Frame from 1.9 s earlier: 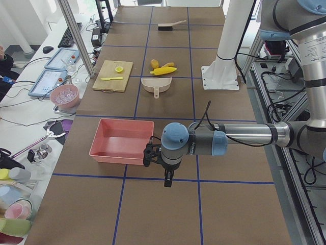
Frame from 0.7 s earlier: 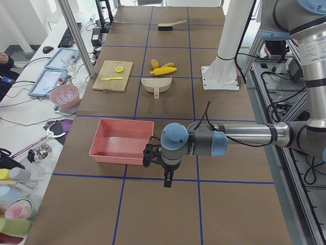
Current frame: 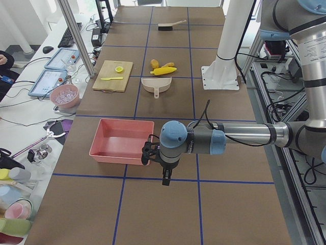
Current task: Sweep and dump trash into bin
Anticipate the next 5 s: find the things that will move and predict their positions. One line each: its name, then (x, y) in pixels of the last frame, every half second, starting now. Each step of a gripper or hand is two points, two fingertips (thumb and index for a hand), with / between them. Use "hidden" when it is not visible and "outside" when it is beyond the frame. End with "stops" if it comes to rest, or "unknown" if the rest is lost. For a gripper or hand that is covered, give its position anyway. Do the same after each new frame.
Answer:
robot's left gripper: (166, 181)/(169, 162) (159, 177)/(164, 158) (152, 167)/(159, 150) (144, 143)/(157, 131) (143, 114)/(156, 104) (138, 86)/(149, 77) (139, 74)/(152, 70) (144, 76)/(158, 74) (147, 81)/(160, 80) (150, 85)/(163, 84) (156, 85)/(168, 84)
robot's right gripper: outside outside outside outside outside (164, 1)/outside (170, 6)/(171, 2) (175, 15)/(176, 11) (178, 18)/(179, 14) (180, 22)/(181, 18) (181, 24)/(182, 20)

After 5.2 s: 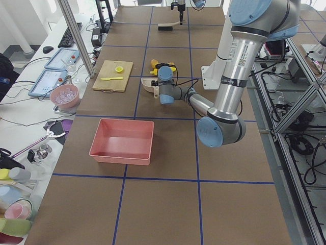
beige hand brush with black bristles: (169, 26) (169, 26) (169, 26) (168, 28) (168, 32) (167, 40) (166, 46) (166, 51) (165, 55) (165, 59) (165, 63)
person's hand: outside outside outside outside (1, 80)/(2, 86) (2, 82)/(4, 88) (2, 84)/(5, 90) stops
robot's left gripper: (156, 85)/(168, 85) (152, 87)/(164, 87) (151, 89)/(162, 88) stops
robot's right gripper: (182, 25)/(182, 21) (182, 25)/(182, 22) (183, 24)/(183, 23) (182, 24)/(182, 23) (183, 29)/(183, 27) (182, 37)/(182, 36) (184, 44)/(184, 42) (183, 49)/(182, 47) (180, 53)/(180, 50) (179, 57)/(179, 55) (182, 63)/(182, 61)

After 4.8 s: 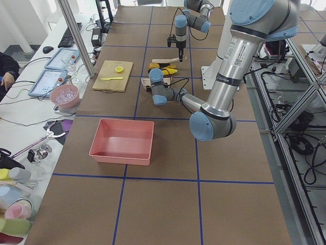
beige hand brush with black bristles: (165, 62) (164, 65) (164, 67) (163, 70) (162, 64) (160, 58) (156, 62) (152, 66) (153, 70) (157, 73) (159, 73)
toy potato: (154, 67) (151, 70) (149, 73) (147, 75) (147, 76) (147, 76) (147, 76) (147, 76) (147, 79) (147, 82) (148, 82)
toy ginger root: (170, 67) (171, 70) (171, 72) (172, 75) stops
robot's right gripper: (181, 61)/(181, 59) (182, 65)/(182, 63) (182, 67)/(182, 65) (181, 69)/(181, 67) (181, 68)/(181, 66) (177, 57)/(177, 55) (168, 55)/(168, 53) (164, 64)/(164, 62) (170, 69)/(170, 67) (175, 71)/(175, 69) (178, 72)/(177, 70)

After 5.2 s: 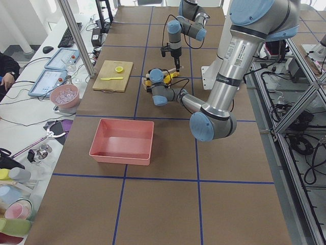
beige hand brush with black bristles: (159, 73) (164, 64) (168, 63) (171, 64) (175, 64) (174, 67) (173, 70) (171, 72) (169, 73) (167, 69) (170, 63)
robot's right gripper: (178, 70)/(178, 69) (182, 60)/(182, 58) (186, 59)/(187, 57) (190, 60)/(191, 58) (191, 61)/(192, 59) (193, 64)/(193, 61) (192, 68)/(192, 65) (187, 71)/(187, 68) (184, 73)/(185, 71) (182, 66)/(183, 64) (186, 59)/(187, 57)

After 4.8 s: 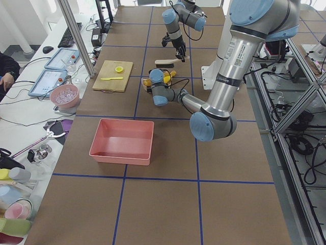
beige hand brush with black bristles: (168, 62) (174, 64) (180, 65) (180, 68) (175, 71) (170, 73) (169, 67) (169, 62) (171, 65) (174, 68) (174, 69)
robot's right gripper: (184, 61)/(185, 58) (193, 57)/(194, 55) (199, 60)/(200, 57) (195, 67)/(196, 64) (188, 70)/(189, 67) (185, 72)/(186, 69) (184, 68)/(185, 65) (185, 59)/(185, 56) (190, 61)/(190, 58) (193, 64)/(193, 61) (191, 69)/(191, 66)

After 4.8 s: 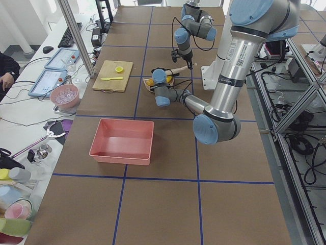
beige hand brush with black bristles: (176, 70) (172, 66) (168, 63) (167, 64) (167, 65) (167, 67) (167, 68) (167, 70) (167, 71) (166, 72) (162, 69)
robot's right gripper: (192, 68)/(191, 65) (190, 67)/(190, 64) (186, 57)/(185, 54) (185, 57)/(184, 55) (184, 59)/(183, 57) (183, 61)/(182, 59) (184, 63)/(183, 61) (186, 65)/(185, 63) (187, 67)/(185, 65) (185, 66)/(184, 64) (179, 62)/(178, 60)

